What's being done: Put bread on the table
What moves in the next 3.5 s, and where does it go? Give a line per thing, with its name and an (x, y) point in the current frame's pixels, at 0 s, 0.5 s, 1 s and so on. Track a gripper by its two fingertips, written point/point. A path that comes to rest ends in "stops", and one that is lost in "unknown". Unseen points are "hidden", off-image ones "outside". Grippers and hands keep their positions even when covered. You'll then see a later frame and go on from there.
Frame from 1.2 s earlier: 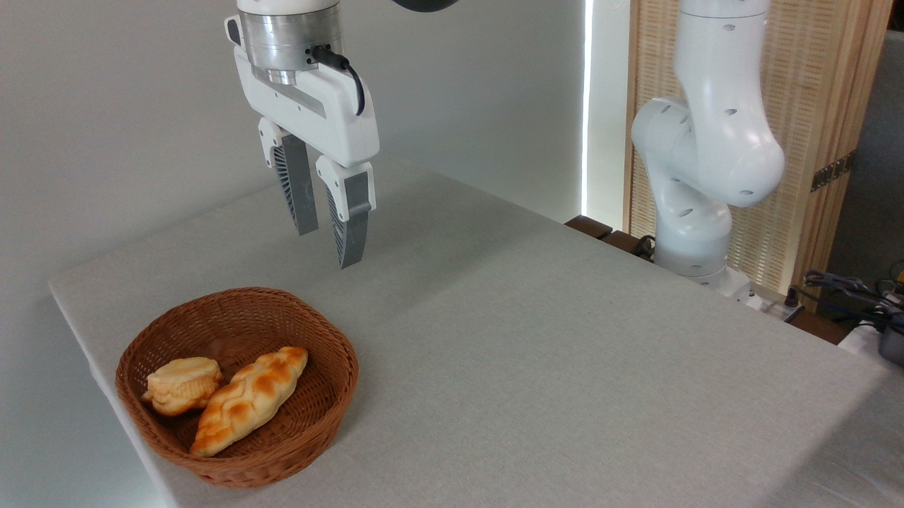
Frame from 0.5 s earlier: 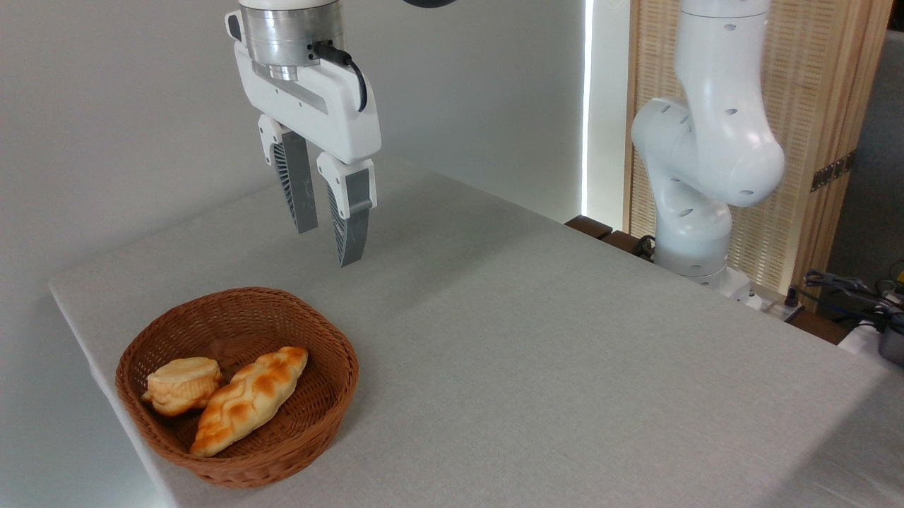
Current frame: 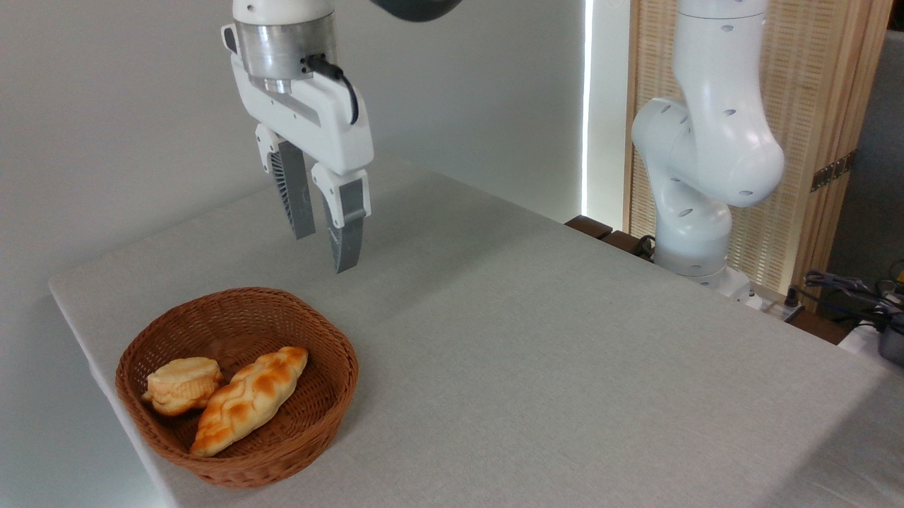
small golden bread roll: (182, 385) (182, 385) (182, 385) (182, 385) (181, 382) (214, 345) (248, 307) (281, 270)
robot gripper: (304, 236)/(345, 270) (244, 279)/(280, 322) (196, 334)/(229, 378) (161, 363)/(195, 408) (168, 367)/(198, 406) (203, 331)/(230, 365) (238, 295)/(263, 324) (273, 260)/(295, 282)

